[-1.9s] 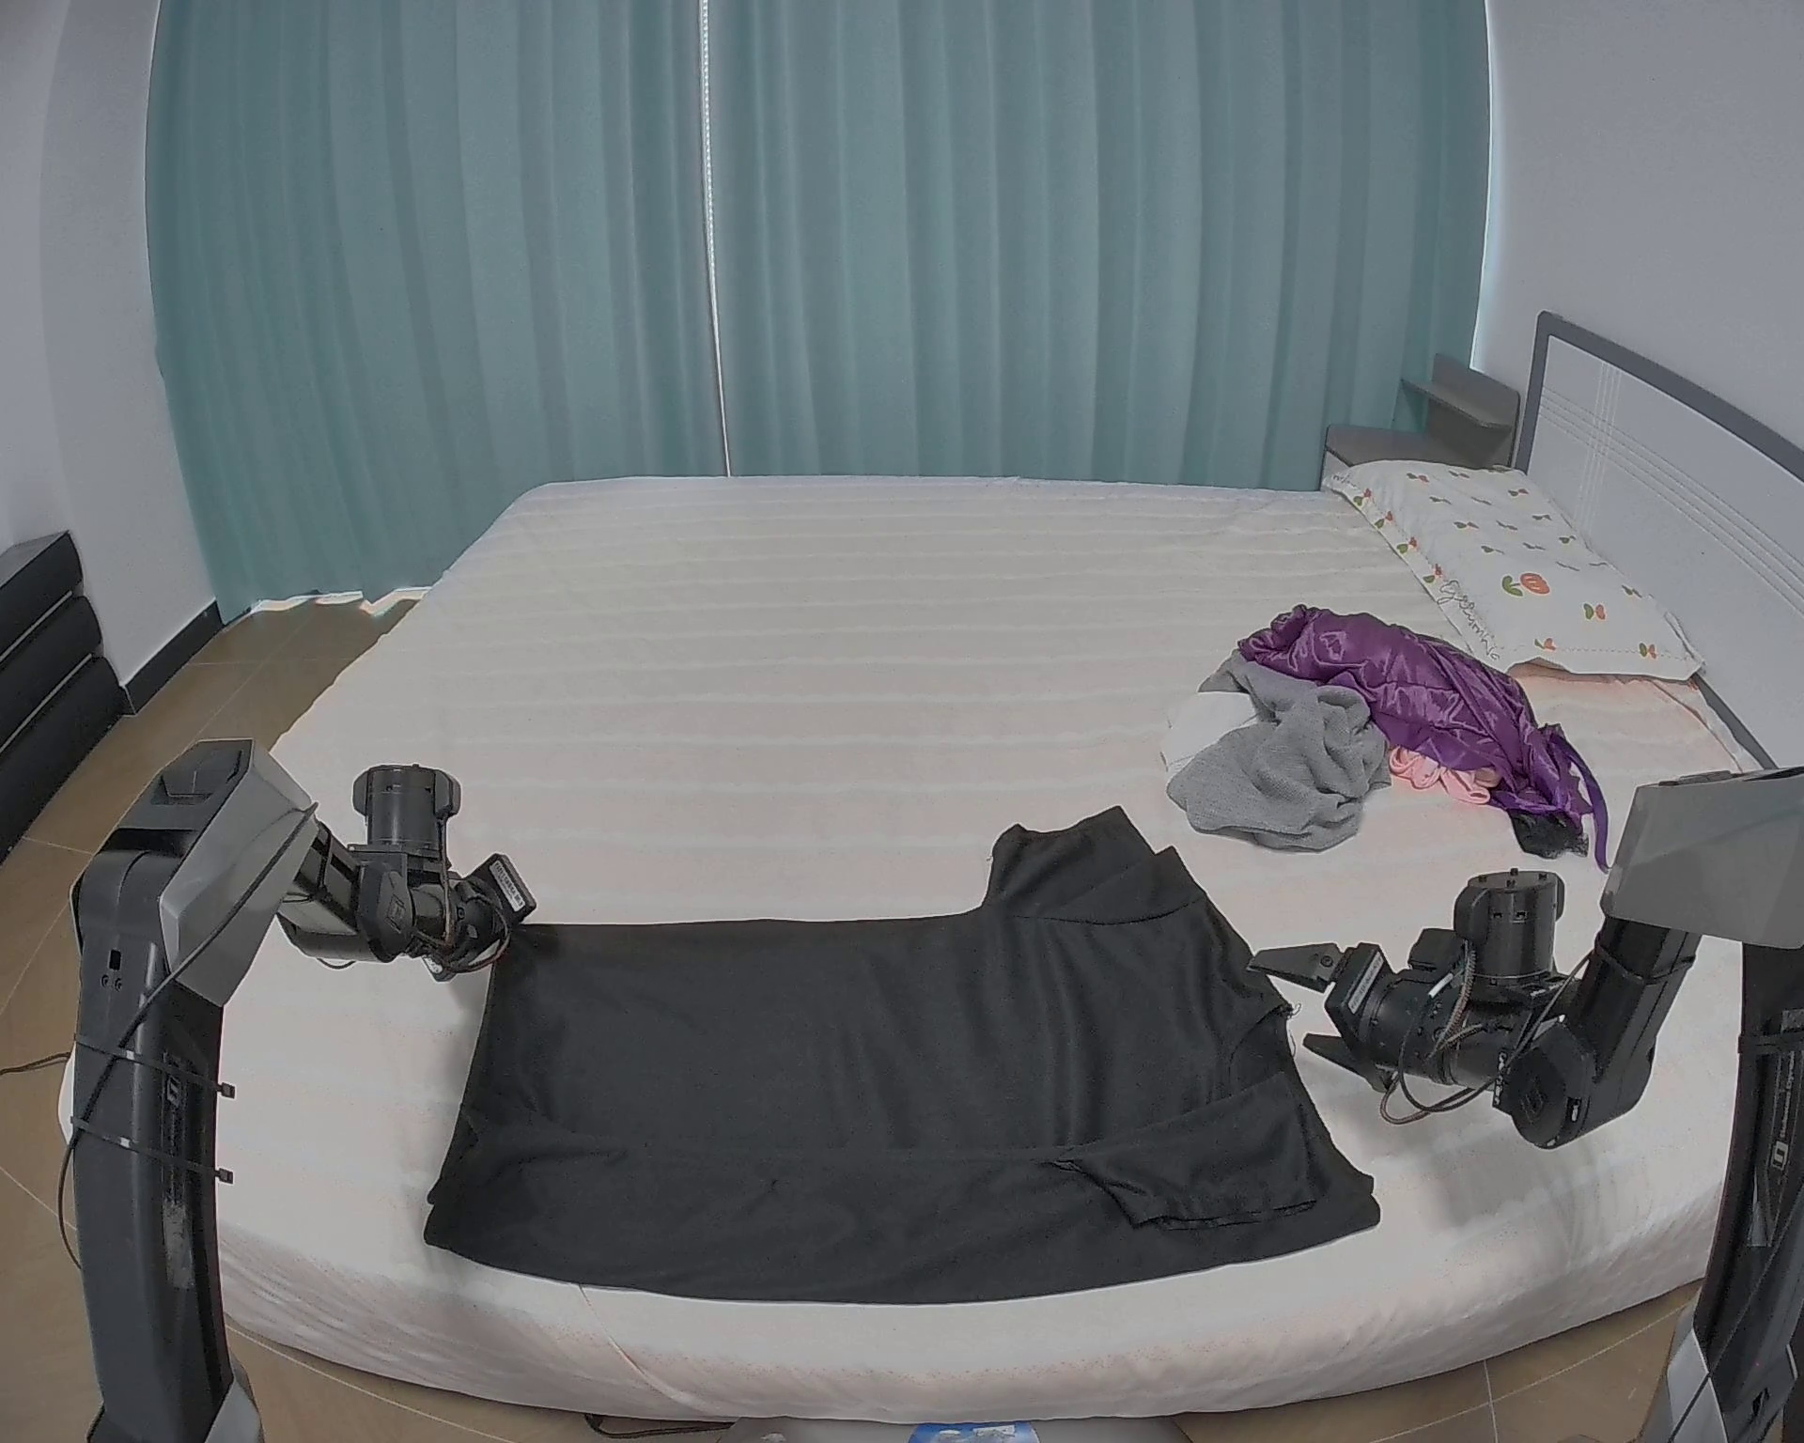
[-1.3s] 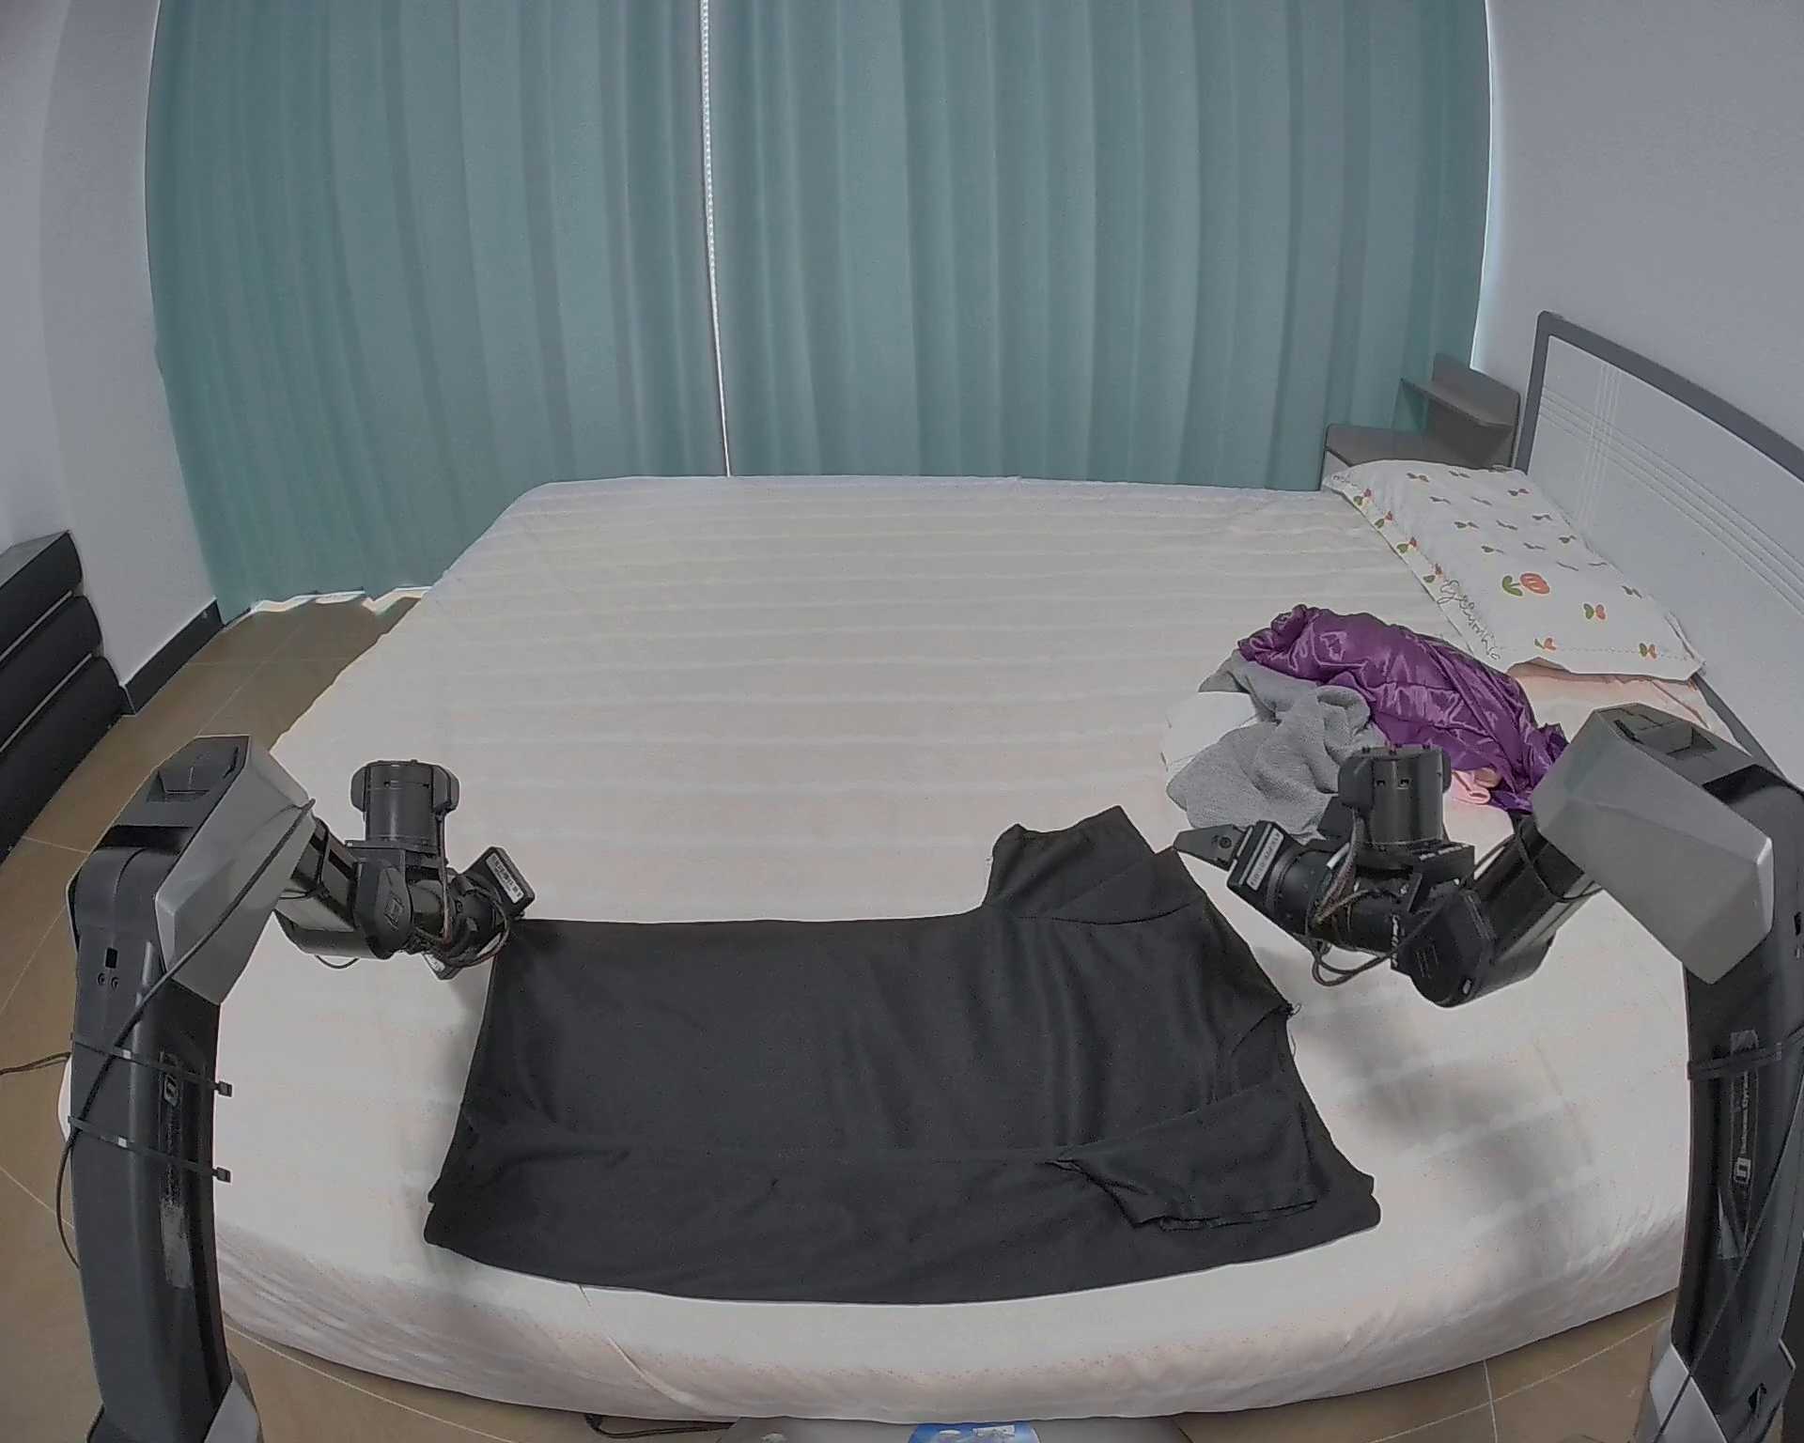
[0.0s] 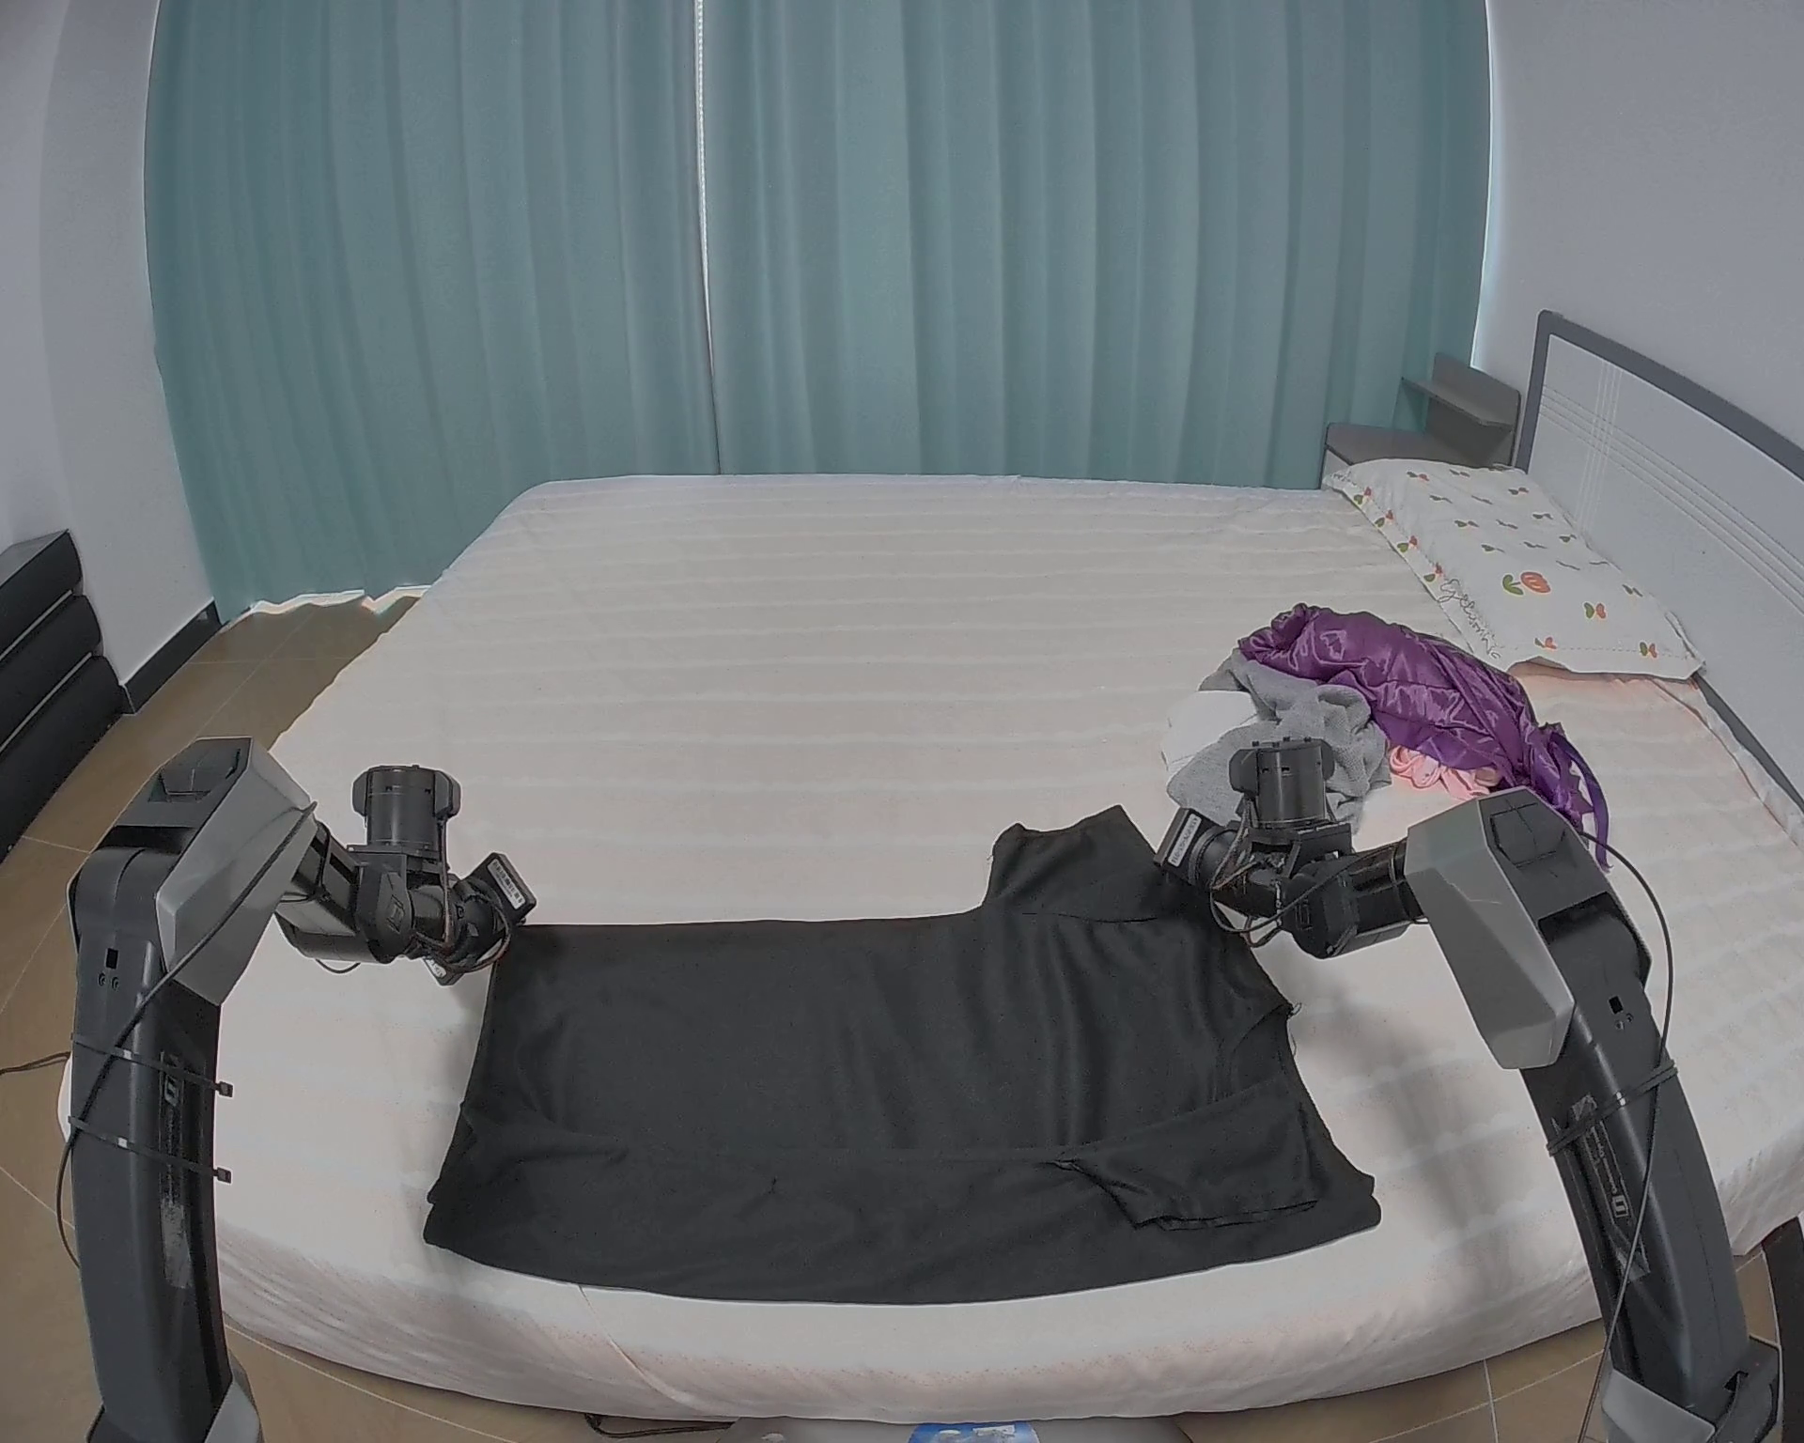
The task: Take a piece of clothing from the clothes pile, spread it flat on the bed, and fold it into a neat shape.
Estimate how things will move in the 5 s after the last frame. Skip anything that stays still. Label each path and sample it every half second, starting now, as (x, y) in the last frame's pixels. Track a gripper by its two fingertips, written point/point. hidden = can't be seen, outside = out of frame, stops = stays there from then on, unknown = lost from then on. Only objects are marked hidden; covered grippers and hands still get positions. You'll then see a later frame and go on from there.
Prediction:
black T-shirt: (908, 1085) (908, 1082) (903, 1079) (897, 1077) (898, 1086) (900, 1101) (902, 1116) (905, 1128) (907, 1140) stops
robot's left gripper: (515, 921)/(519, 917) (508, 910)/(512, 906) (493, 891)/(498, 887) (486, 875)/(490, 870) (484, 900)/(489, 895) (475, 922)/(479, 918) (462, 974)/(467, 969) (462, 1041)/(467, 1037) (459, 1062)/(465, 1059) (450, 1093)/(498, 1063) (435, 1034)/(520, 972)
robot's right gripper: (1172, 853)/(1176, 855) (1175, 837)/(1179, 840) (1201, 818)/(1206, 821) (1219, 816)/(1223, 819) (1228, 852)/(1232, 856) (1251, 877)/(1255, 881) (1263, 937)/(1268, 940) (1272, 1023)/(1277, 1026) (1280, 1061)/(1285, 1064) (1261, 1074)/(1277, 1081) (1227, 964)/(1303, 1028)

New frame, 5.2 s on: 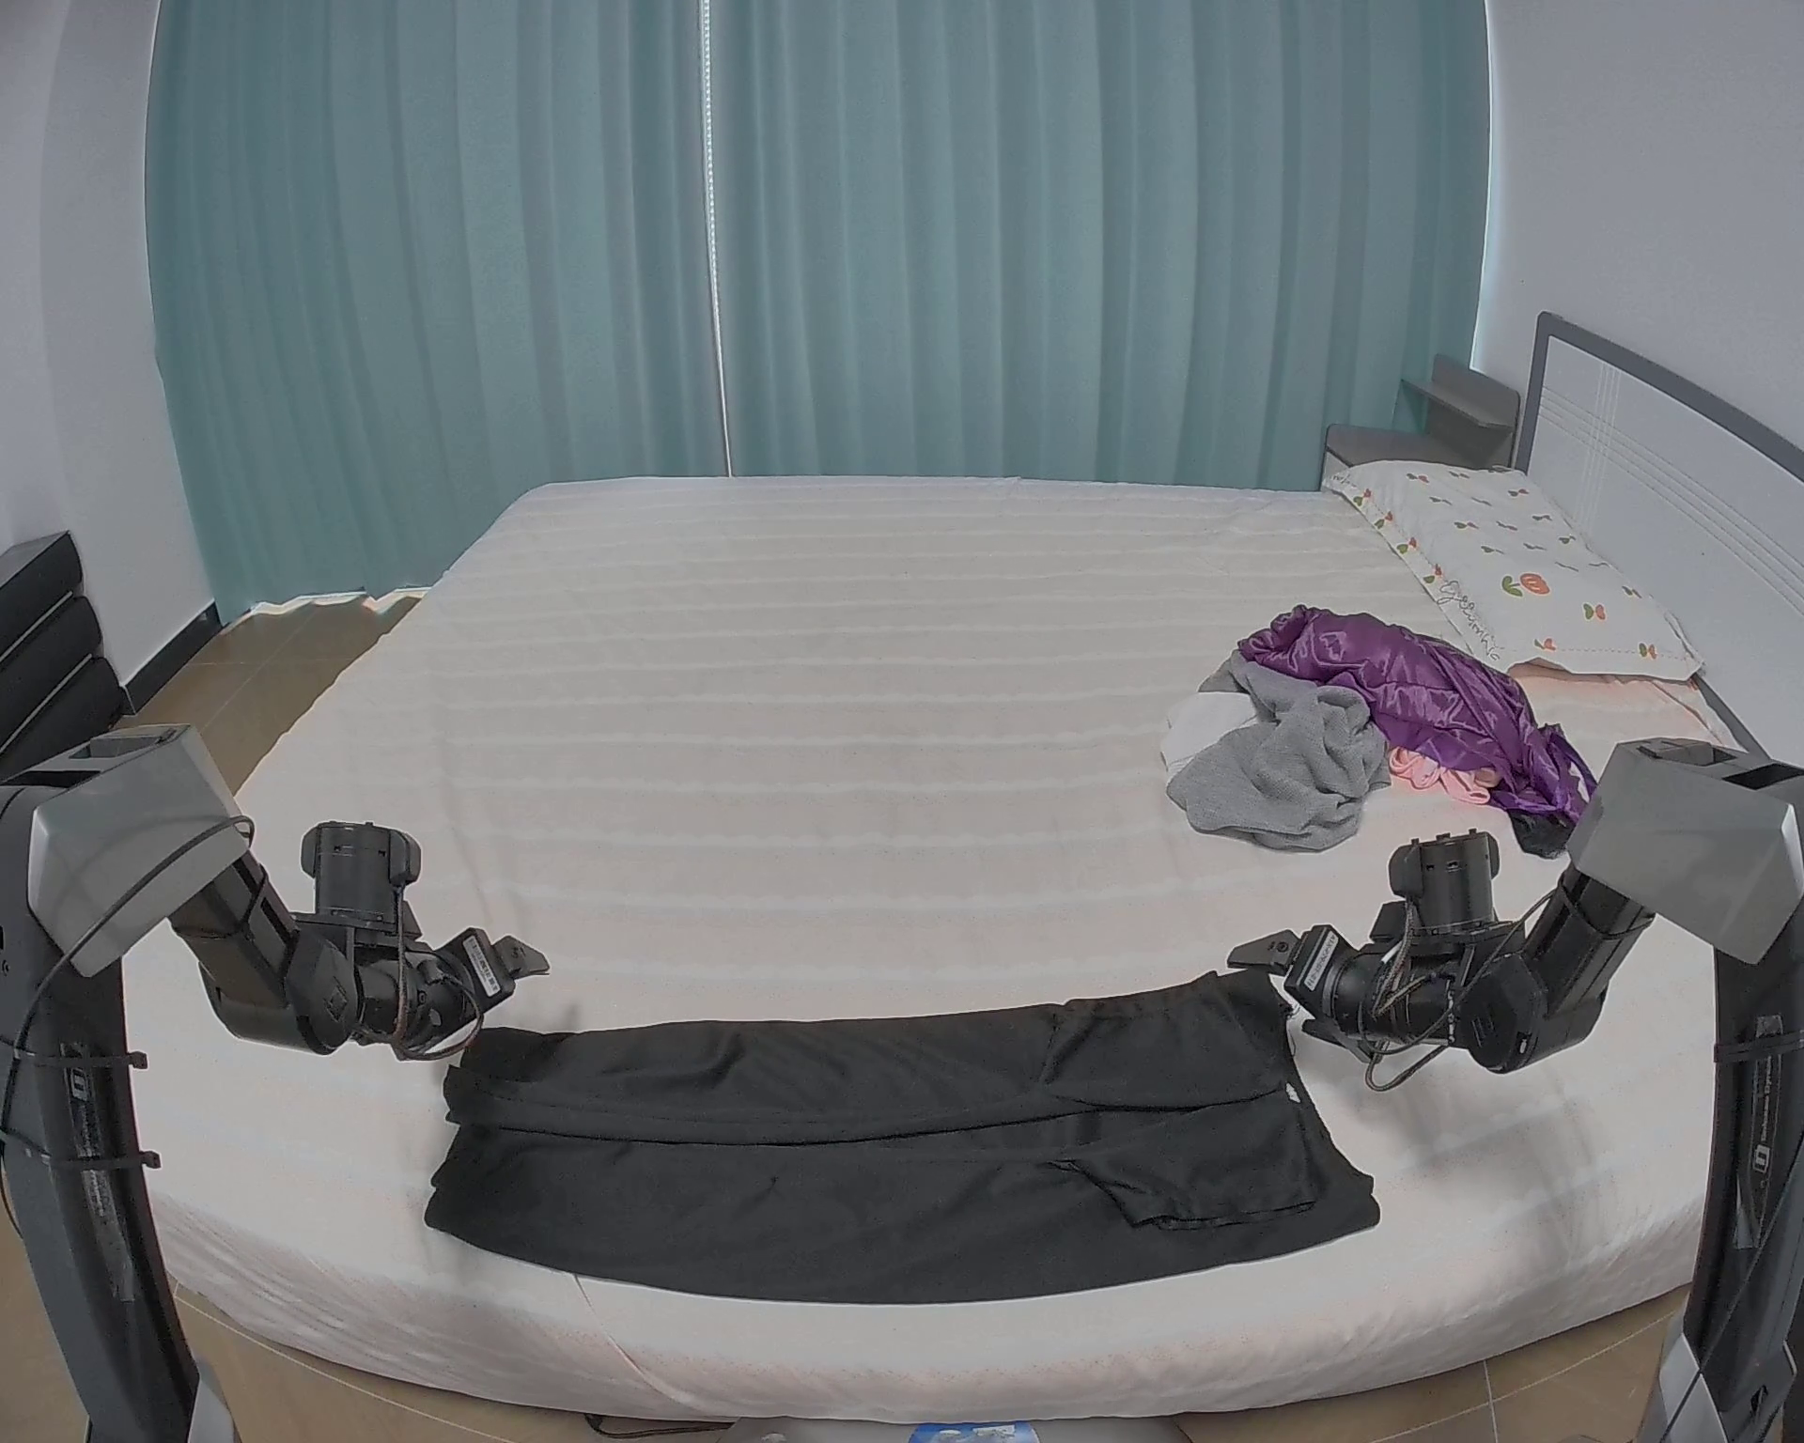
robot's left gripper: (453, 1019)/(540, 963) (495, 1013)/(510, 1005) (476, 991)/(480, 988) (463, 1026)/(536, 963) (500, 1024)/(528, 1006) (475, 1001)/(479, 997) (467, 996)/(471, 993) (468, 997)/(472, 993) (468, 997)/(472, 994) (436, 1026)/(505, 965) (423, 1083)/(491, 999)
robot's right gripper: (1233, 961)/(1306, 1025) (1231, 978)/(1303, 1041) (1231, 977)/(1302, 1040) (1231, 977)/(1302, 1040) (1231, 977)/(1302, 1040) (1230, 974)/(1302, 1037) (1235, 955)/(1307, 1017) (1258, 980)/(1271, 991) (1278, 969)/(1282, 973) (1251, 927)/(1314, 1000) (1271, 950)/(1332, 1038)

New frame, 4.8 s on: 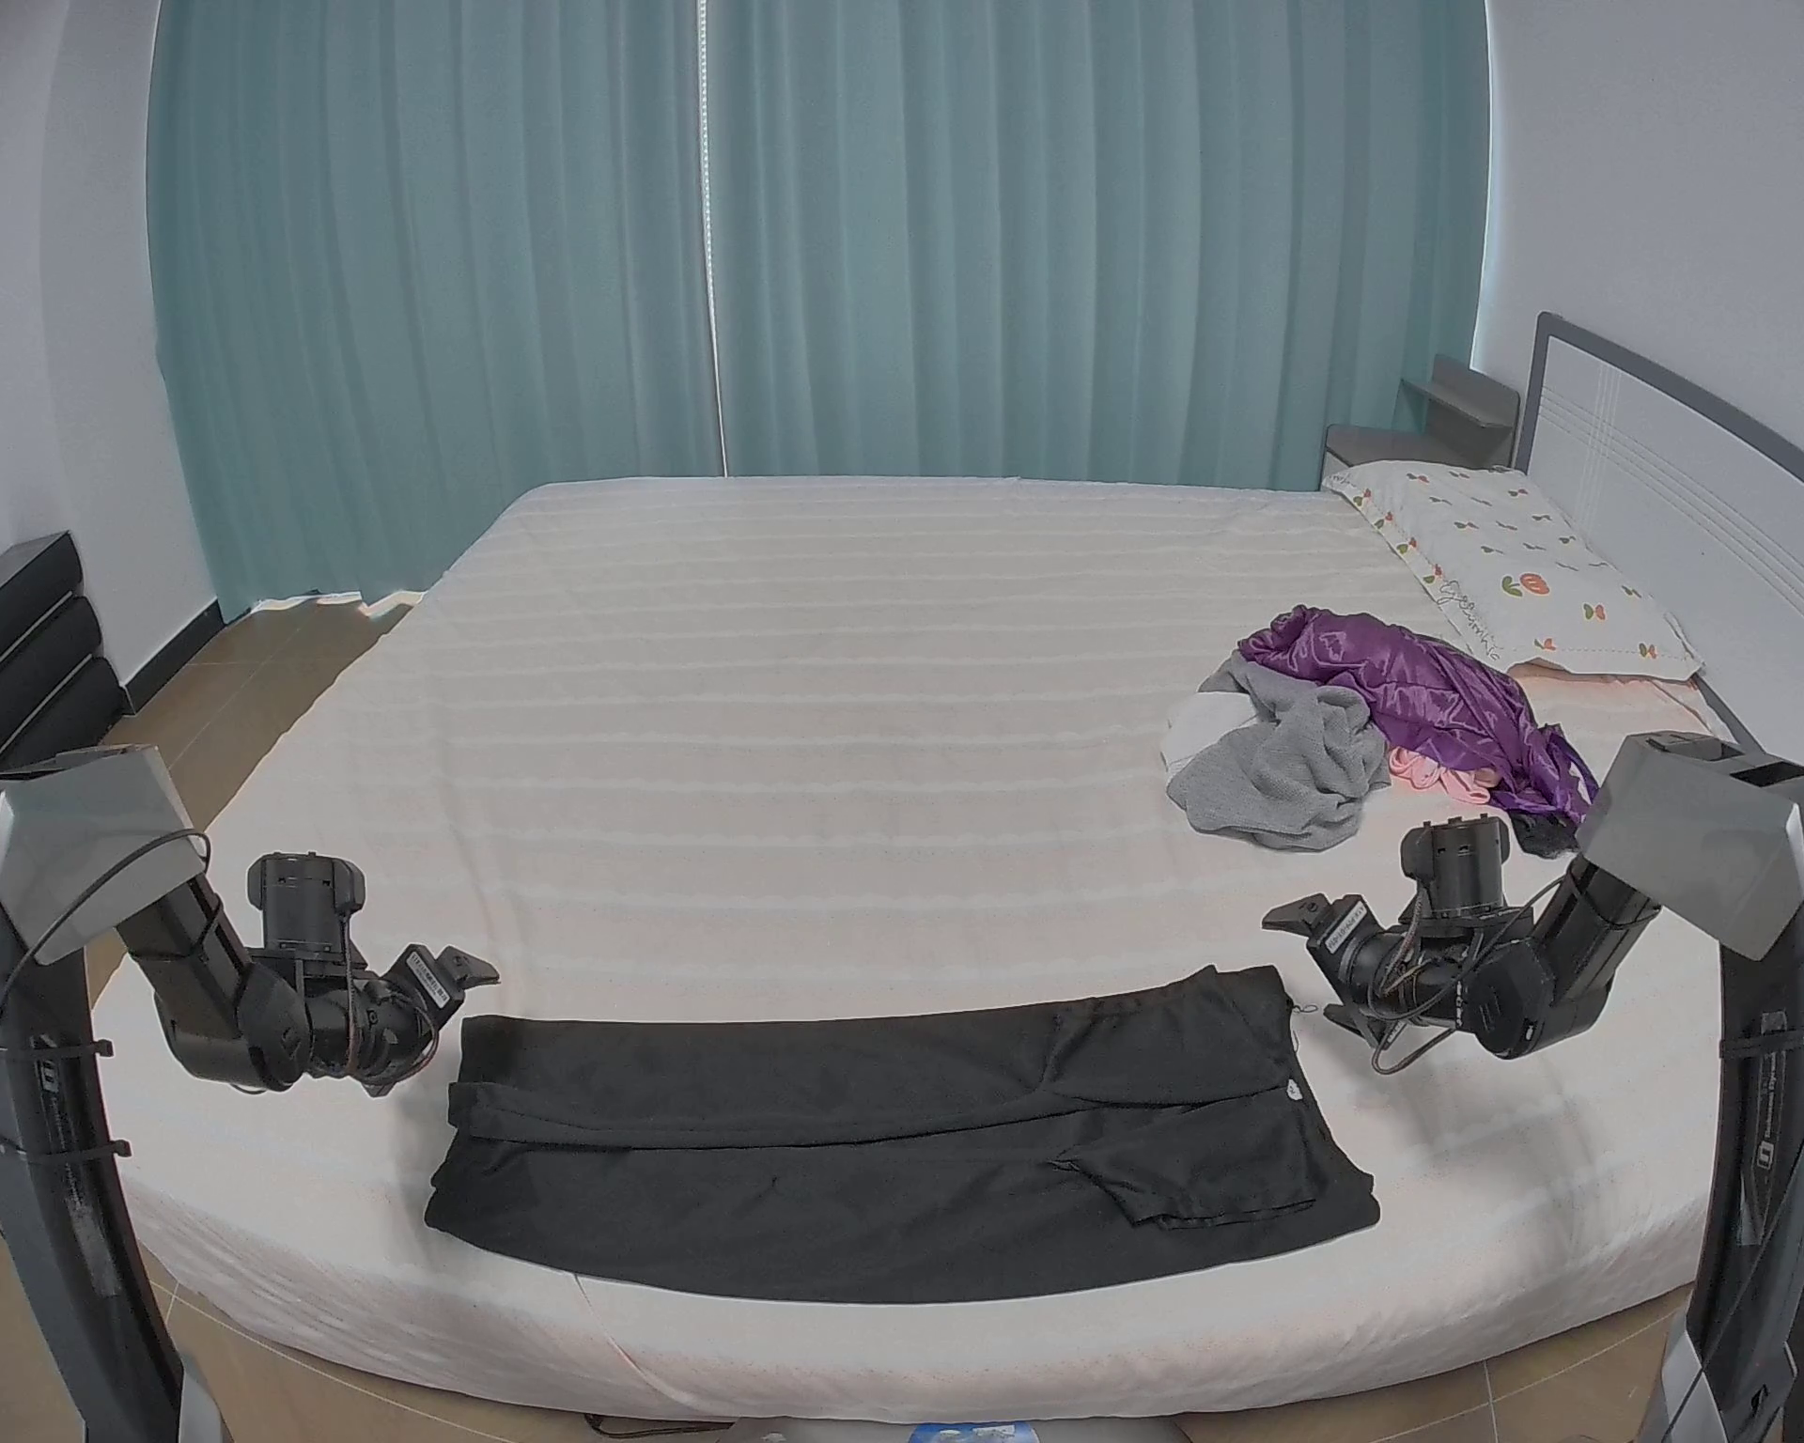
black T-shirt: (905, 1141) (902, 1113) stops
robot's left gripper: (425, 1052)/(492, 974) (439, 1100)/(514, 1018) (455, 1081)/(530, 1001) (482, 1031)/(486, 1026) (483, 1021)/(487, 1015) (482, 1018)/(486, 1013) (479, 1014)/(484, 1008) (479, 1014)/(483, 1009) (478, 1012)/(483, 1006) stops
robot's right gripper: (1271, 924)/(1329, 1009) (1264, 960)/(1325, 1051) (1248, 960)/(1311, 1052) (1216, 974)/(1286, 1063) (1217, 976)/(1291, 1061) (1251, 1021)/(1255, 1026) (1268, 1005)/(1272, 1009) (1232, 981)/(1298, 1045) (1245, 1010)/(1266, 1029) (1267, 1002)/(1271, 1007) (1234, 980)/(1298, 1040)

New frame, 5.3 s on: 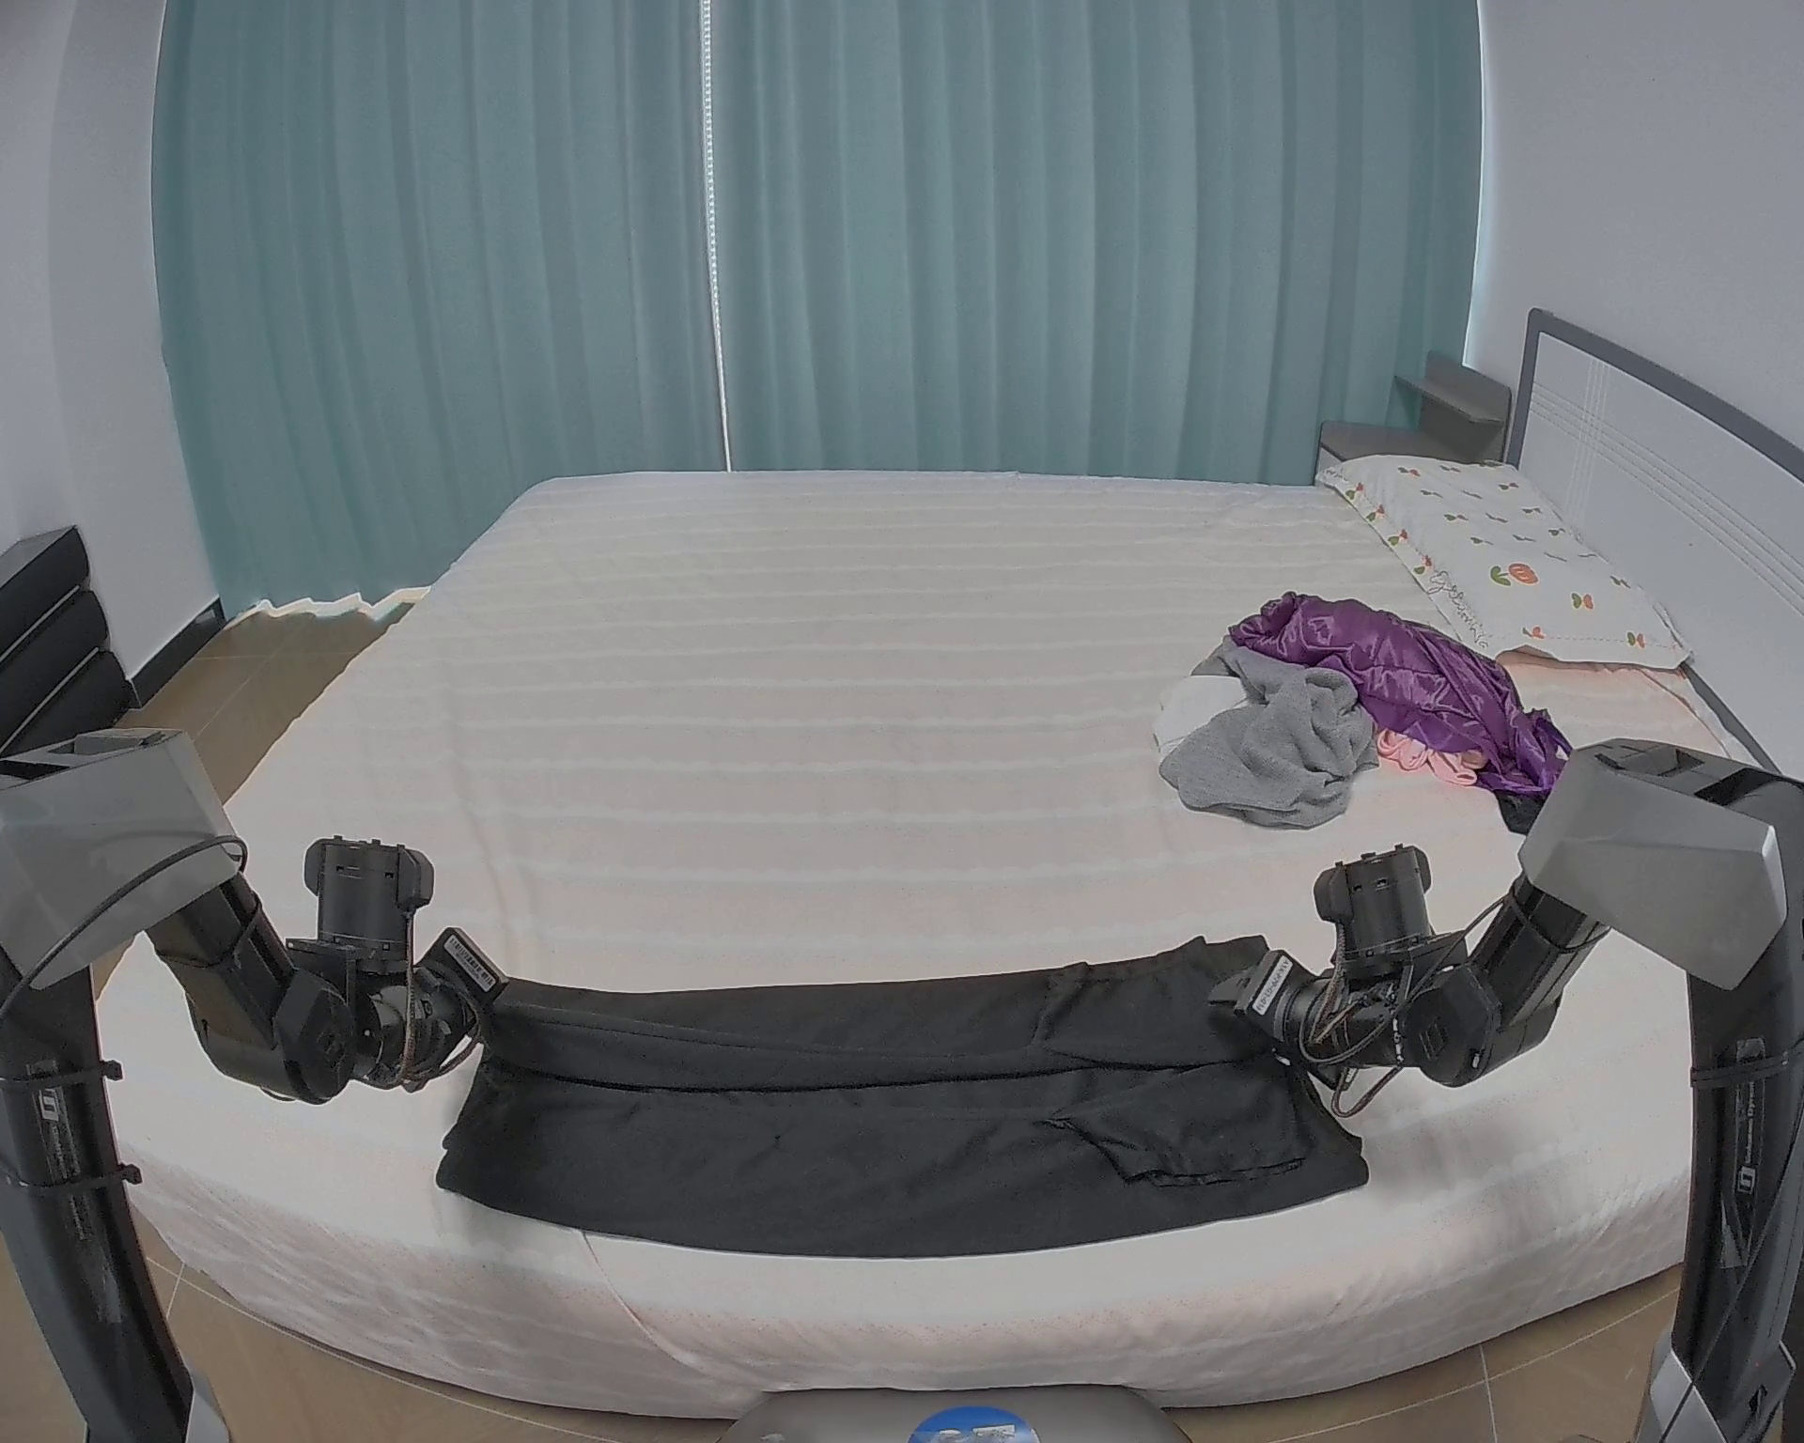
black T-shirt: (902, 1099) (902, 1099) (897, 1079) (885, 1037) (894, 1048) (899, 1094) stops
robot's left gripper: (474, 1001)/(478, 996) (474, 1001)/(478, 996) (470, 956)/(474, 951) (465, 840)/(469, 835) (480, 857)/(484, 852) (461, 989)/(466, 985) (473, 1047)/(478, 1044) (436, 1070)/(521, 1009) (453, 980)/(538, 916) (489, 965)/(493, 961) (455, 1017)/(525, 947)
robot's right gripper: (1219, 999)/(1280, 1047) (1254, 1018)/(1258, 1022) (1259, 952)/(1263, 957) (1264, 841)/(1268, 846) (1260, 866)/(1263, 870) (1271, 995)/(1276, 999) (1279, 1042)/(1284, 1046) (1252, 987)/(1333, 1051) (1254, 940)/(1320, 1019) (1245, 927)/(1310, 1005) (1185, 923)/(1262, 979)

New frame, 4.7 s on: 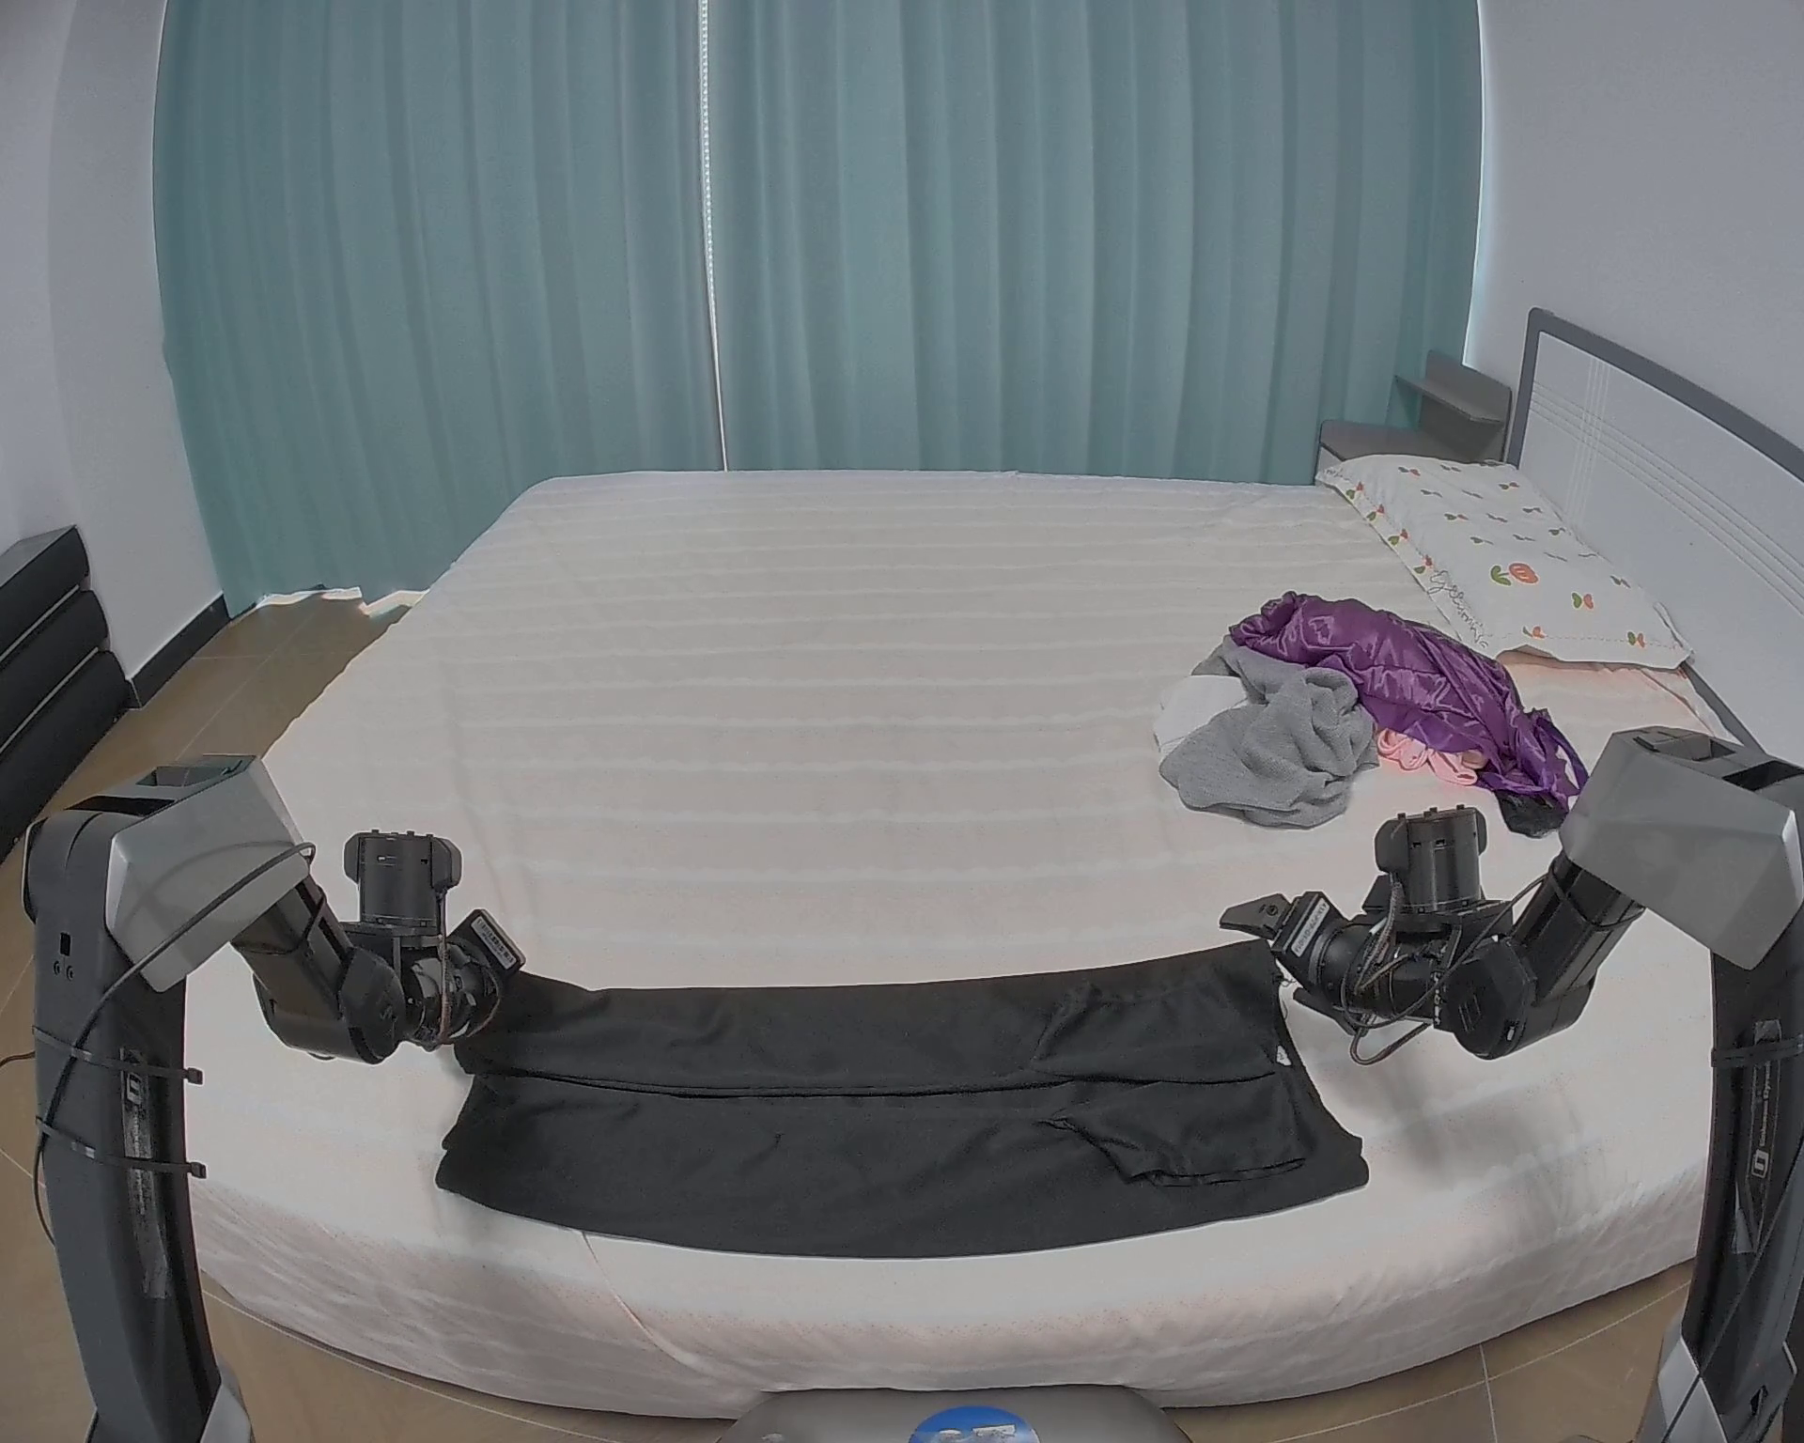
robot's left gripper: (486, 973)/(492, 966) (449, 1025)/(513, 941) (434, 1034)/(496, 947) (431, 1039)/(493, 952) (430, 1039)/(493, 953) (426, 1039)/(488, 952) (425, 1038)/(487, 952) (425, 1038)/(487, 951) (426, 1038)/(488, 951) (431, 1041)/(493, 954) (415, 1075)/(478, 989)
robot's right gripper: (1227, 922)/(1298, 994) (1169, 944)/(1249, 987) (1204, 990)/(1208, 992) (1214, 954)/(1218, 957) (1197, 924)/(1261, 965) (1103, 916)/(1201, 939) (1027, 969)/(1134, 956) (1068, 978)/(1089, 975) (1061, 958)/(1068, 957) (1026, 920)/(1134, 925) (1194, 924)/(1276, 996)

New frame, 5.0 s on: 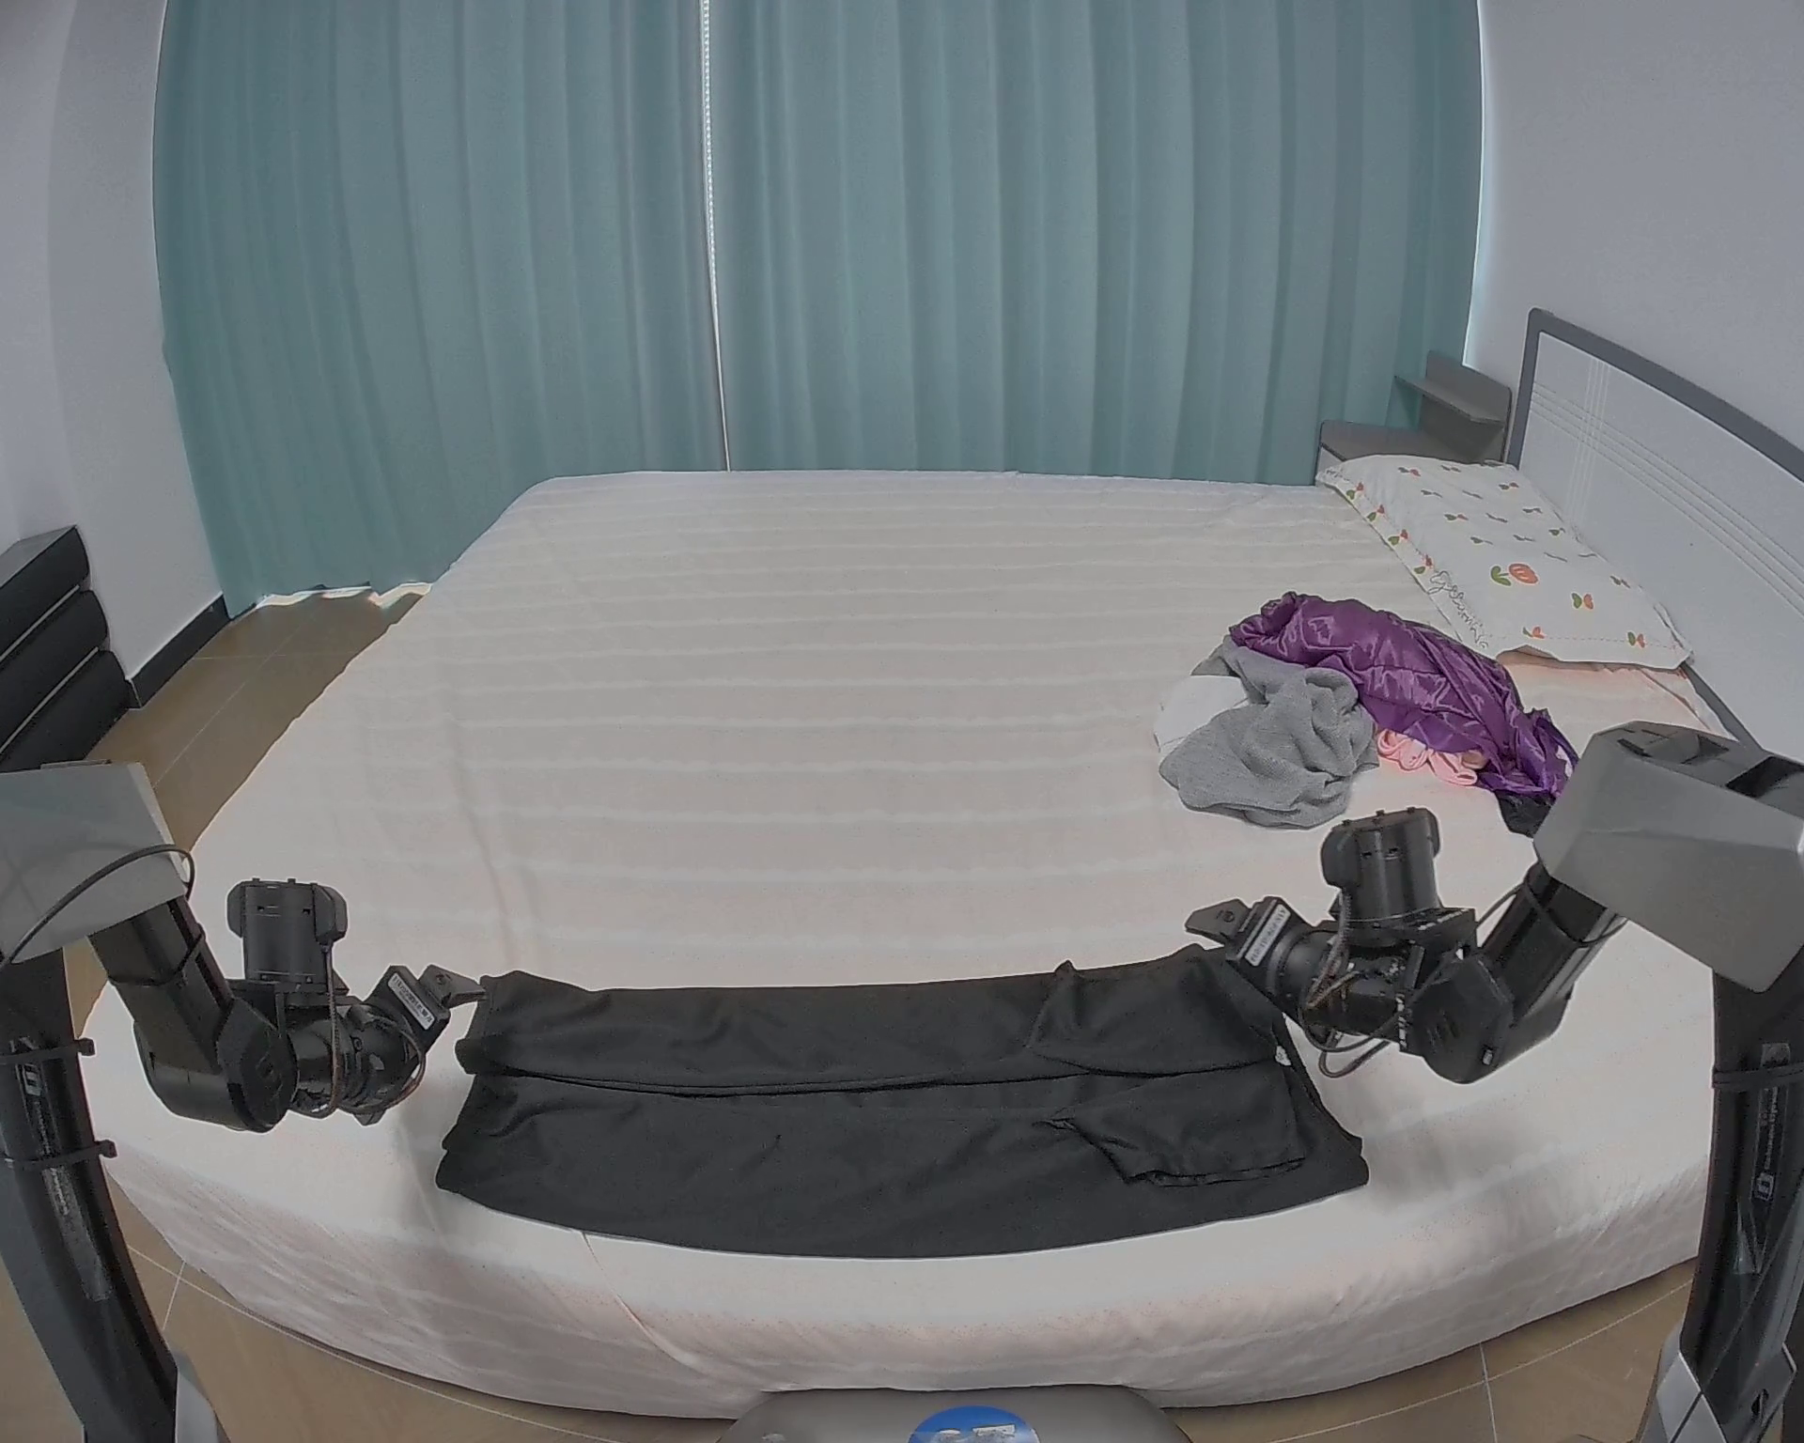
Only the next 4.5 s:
black T-shirt: (902, 1099) (902, 1077) (902, 1051) (902, 1051) (900, 1051) (899, 1051) (899, 1057) (898, 1081) (899, 1087) (922, 1096)
robot's left gripper: (415, 1075)/(478, 989) (421, 1111)/(493, 1032) (434, 1131)/(520, 1064) (471, 1110)/(476, 1106) (450, 1129)/(456, 1126) (409, 1148)/(494, 1093) (390, 1076)/(468, 998) (392, 1063)/(469, 983) (406, 1035)/(477, 950) (465, 982)/(540, 911)
robot's right gripper: (1194, 924)/(1276, 996) (1273, 937)/(1323, 1027) (1276, 963)/(1325, 1053) stops

